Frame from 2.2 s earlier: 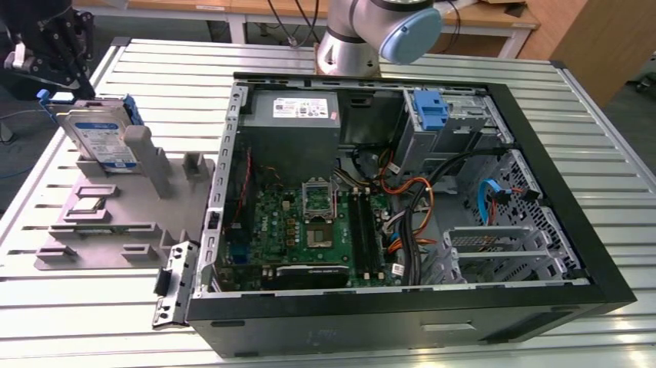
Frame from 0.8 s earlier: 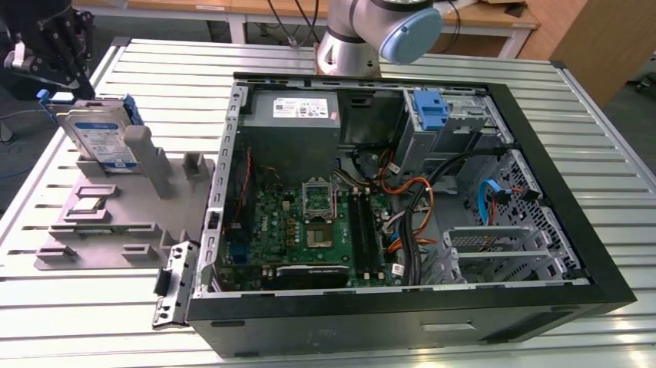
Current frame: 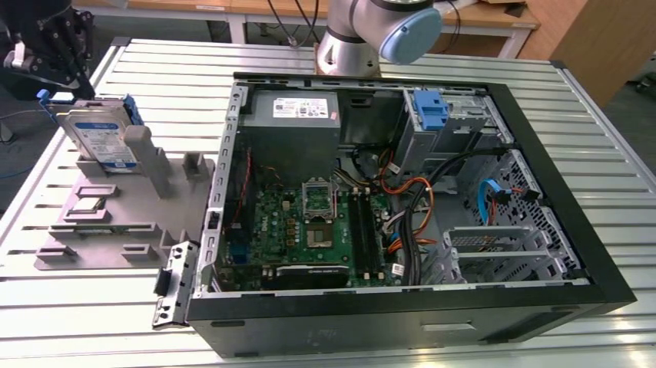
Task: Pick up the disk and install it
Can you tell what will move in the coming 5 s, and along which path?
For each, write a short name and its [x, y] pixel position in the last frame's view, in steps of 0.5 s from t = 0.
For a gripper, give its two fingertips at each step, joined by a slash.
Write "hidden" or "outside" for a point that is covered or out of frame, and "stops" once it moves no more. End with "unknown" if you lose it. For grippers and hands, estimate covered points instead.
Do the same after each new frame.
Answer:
gripper: [84, 101]/[84, 102] [89, 96]/[80, 107] [91, 91]/[75, 111] [93, 87]/[72, 113] [93, 87]/[72, 114] [92, 88]/[74, 115] [92, 90]/[77, 117] [93, 94]/[81, 121] [94, 98]/[85, 124] [95, 102]/[88, 128] [97, 104]/[89, 130]

